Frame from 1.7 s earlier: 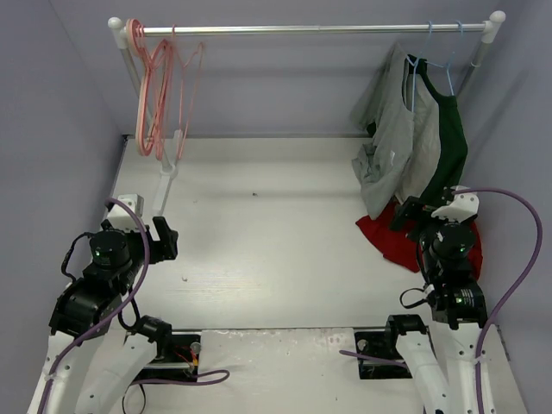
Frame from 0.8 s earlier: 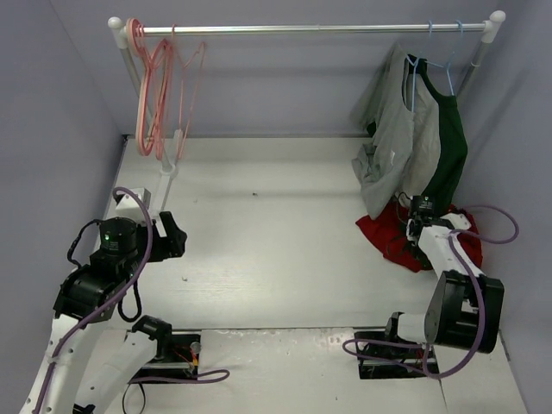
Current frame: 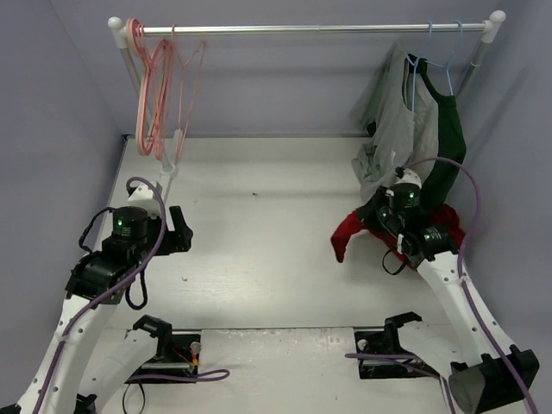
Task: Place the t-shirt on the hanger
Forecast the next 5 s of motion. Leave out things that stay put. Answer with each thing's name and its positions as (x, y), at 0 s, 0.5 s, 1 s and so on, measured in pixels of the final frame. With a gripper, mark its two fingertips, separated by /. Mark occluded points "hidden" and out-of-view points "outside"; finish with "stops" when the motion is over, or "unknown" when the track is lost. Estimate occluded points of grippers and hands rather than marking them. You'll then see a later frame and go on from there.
red t-shirt: (404, 231) (359, 237) (314, 242) (270, 247) (268, 248) (267, 249) (252, 256) (240, 261) (241, 261) (253, 260) (263, 260)
left gripper: (159, 210)/(175, 207) (168, 209)/(184, 204) (178, 207)/(193, 201) (188, 205)/(202, 198) (217, 200)/(232, 194) (221, 206)/(234, 200) (195, 240)/(210, 234) (173, 269)/(191, 264) (173, 275)/(186, 270) (189, 252)/(195, 250) (195, 206)/(203, 204)
right gripper: (358, 213)/(361, 216) (338, 214)/(345, 220) (319, 214)/(328, 223) (299, 215)/(312, 227) (301, 211)/(313, 219) (298, 213)/(311, 221) (265, 207)/(279, 216) (239, 205)/(252, 213) (246, 211)/(254, 215) (287, 218)/(291, 220) (311, 221)/(318, 222)

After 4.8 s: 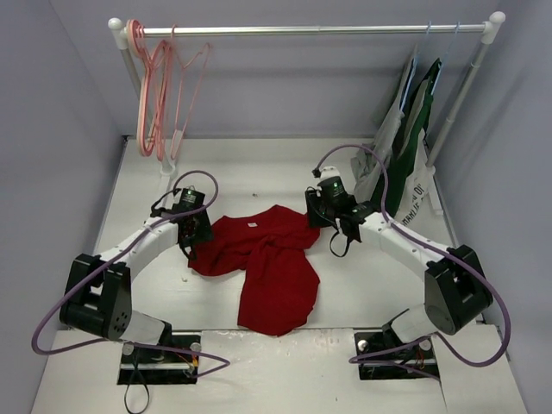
pink wire hanger: (186, 91) (186, 91) (186, 91) (188, 89) (187, 88) (187, 88) (186, 90) (188, 90) (188, 90) (187, 85) (198, 81)
left gripper: (198, 238)/(203, 236) (192, 171)/(203, 169) (186, 104)/(203, 102) (182, 87)/(200, 85) (166, 83)/(184, 82) (162, 88)/(179, 86) (166, 94)/(182, 92) (163, 84)/(180, 82) (172, 92)/(188, 90) (179, 95)/(186, 93) (189, 94)/(193, 93)
right gripper: (311, 224)/(316, 226) (310, 218)/(320, 219) (309, 213)/(325, 211) (309, 217)/(326, 213) (308, 219)/(325, 215) (307, 221)/(324, 217) stops

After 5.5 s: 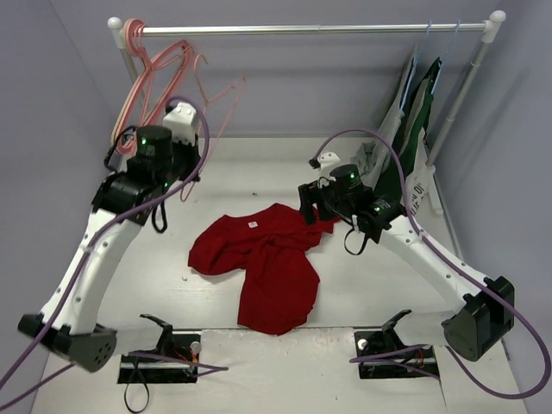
red t-shirt: (263, 260) (263, 260) (263, 260) (263, 260) (263, 260) (263, 260) (263, 260) (263, 260) (263, 260) (268, 255) (275, 247)
pink wire hanger: (209, 121) (222, 217) (223, 232) (226, 234) (227, 234) (223, 234) (223, 234) (223, 235) (225, 233) (234, 218) (243, 198)
left gripper: (193, 142)/(198, 142) (202, 225)/(205, 226) (203, 237)/(207, 238) (207, 238)/(210, 239) (209, 239)/(212, 240) (205, 238)/(209, 239) (205, 238)/(208, 239) (204, 238)/(208, 239) (206, 237)/(210, 238) (217, 230)/(220, 232) (228, 220)/(231, 223)
right gripper: (309, 223)/(326, 220) (293, 220)/(310, 218) (274, 211)/(291, 211) (277, 214)/(292, 213) (279, 212)/(295, 212) (273, 207)/(290, 207) (271, 212)/(287, 212) (272, 214)/(286, 214) (276, 213)/(284, 213) (278, 197)/(283, 197) (282, 178)/(286, 178)

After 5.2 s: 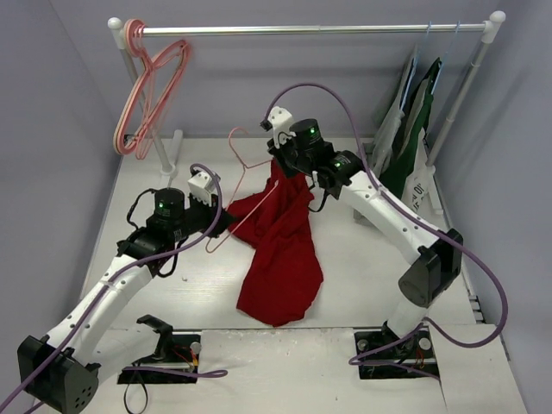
red t-shirt: (278, 244) (297, 216) (302, 196) (297, 174) (291, 170) (292, 172) (292, 173) (293, 177) (296, 183) (296, 194) (296, 201)
pink wire hanger: (247, 190) (260, 167) (270, 149) (274, 138) (273, 141) (271, 144) (271, 146) (275, 149) (283, 153) (289, 162) (298, 167)
left gripper: (233, 216)/(235, 219) (247, 194)/(249, 198) (254, 178)/(256, 182) (255, 168)/(257, 171) (256, 171)/(258, 174) (255, 175)/(256, 179) (254, 178)/(256, 181) (255, 180)/(257, 184) (259, 179)/(261, 182) (258, 170)/(260, 173) (229, 143)/(246, 154)
right gripper: (283, 170)/(287, 170) (298, 150)/(302, 151) (297, 140)/(301, 142) (284, 148)/(292, 153) (279, 153)/(293, 167) (294, 133)/(312, 153) (294, 129)/(312, 146) (284, 138)/(296, 147) (282, 144)/(288, 148) (286, 155)/(291, 159) (297, 163)/(301, 166)

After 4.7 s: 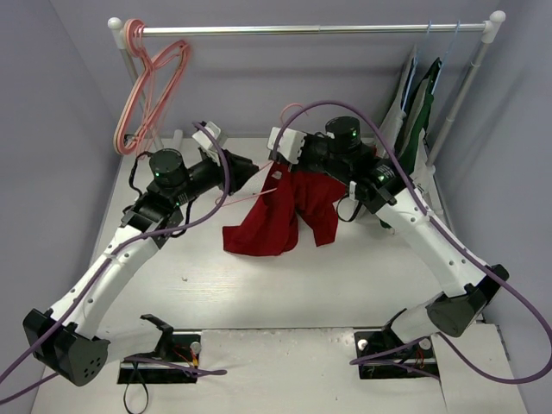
red t-shirt: (296, 198) (296, 203) (298, 202) (298, 202) (301, 201) (300, 197) (298, 183) (294, 169) (286, 184) (299, 194) (292, 198)
pink wire hanger: (291, 166) (302, 168) (306, 166) (307, 167) (309, 170) (310, 174) (310, 162) (306, 138) (294, 165) (304, 174) (302, 178)
left gripper: (257, 166)/(259, 170) (216, 132)/(240, 147) (252, 163)/(267, 182) (258, 173)/(267, 170) (247, 172)/(252, 172) (232, 156)/(236, 157) (234, 132)/(237, 133) (240, 115)/(245, 116) (260, 140)/(265, 142) (265, 155)/(270, 158) (224, 114)/(237, 138)
right gripper: (288, 159)/(292, 162) (301, 165)/(305, 168) (304, 161)/(309, 165) (305, 162)/(310, 165) (310, 164)/(314, 167) (312, 168)/(317, 172) (312, 156)/(316, 159) (309, 130)/(313, 133) (300, 157)/(304, 160) (307, 164)/(309, 168) (305, 169)/(308, 172)

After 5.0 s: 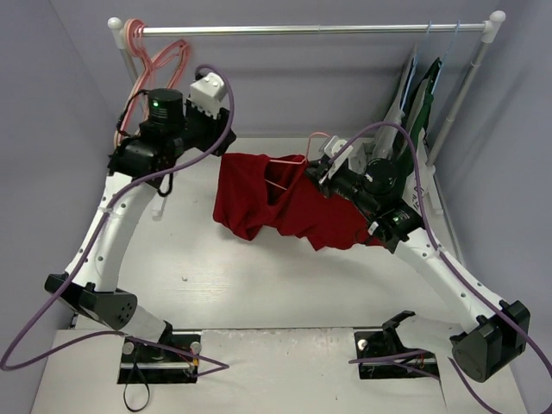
red t-shirt: (292, 198) (292, 202) (288, 204) (286, 206) (278, 206) (265, 179) (249, 115) (248, 128) (245, 148) (248, 157) (253, 159)
pink wire hanger: (302, 179) (300, 182) (295, 182) (293, 182) (287, 172) (274, 126) (254, 49) (247, 58) (238, 70) (241, 83) (245, 85)
left gripper: (222, 111)/(235, 137) (225, 166)/(248, 164) (227, 176)/(249, 174) (231, 187)/(249, 186) (233, 184)/(243, 183) (225, 146)/(231, 147) (203, 83)/(207, 88) (208, 86)/(213, 89) (217, 90)/(221, 92) (221, 82)/(236, 83) (162, 138)/(182, 137)
right gripper: (305, 169)/(308, 173) (305, 173)/(307, 177) (301, 173)/(303, 177) (296, 172)/(300, 176) (311, 170)/(319, 185) (330, 157)/(341, 184) (352, 130)/(361, 169) (352, 131)/(359, 170) (348, 136)/(356, 173) (346, 146)/(353, 180) (356, 168)/(360, 200)

